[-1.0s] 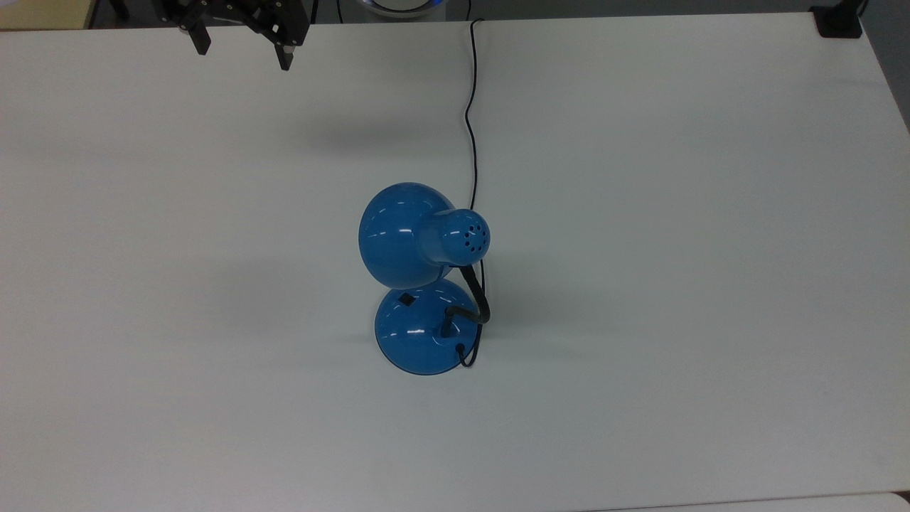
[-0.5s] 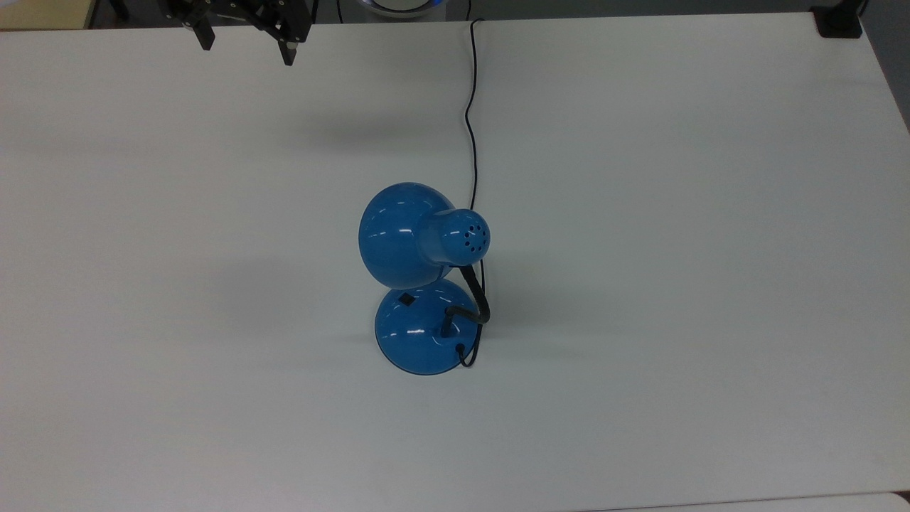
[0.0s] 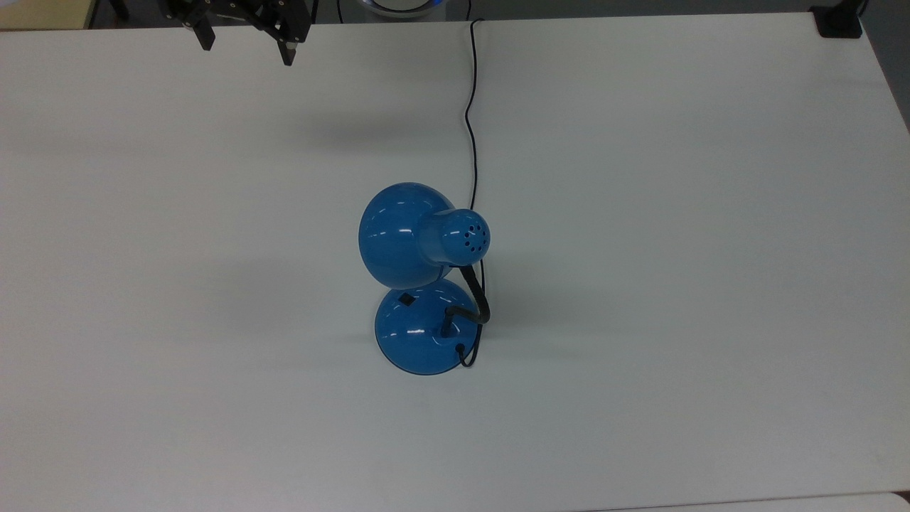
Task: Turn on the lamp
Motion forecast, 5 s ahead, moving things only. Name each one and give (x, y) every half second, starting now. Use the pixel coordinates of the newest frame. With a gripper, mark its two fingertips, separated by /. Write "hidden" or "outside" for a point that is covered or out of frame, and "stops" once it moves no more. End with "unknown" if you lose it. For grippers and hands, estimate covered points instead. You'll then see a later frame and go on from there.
gripper: (216, 48)/(288, 61) (250, 64)/(292, 66) (296, 111)/(297, 111) (364, 192)/(365, 192) (395, 267)/(395, 266) (405, 294)/(406, 294) (412, 308)/(412, 308) (415, 310)/(415, 310) (420, 306)/(421, 306) (345, 191)/(346, 191) (305, 79)/(312, 78)

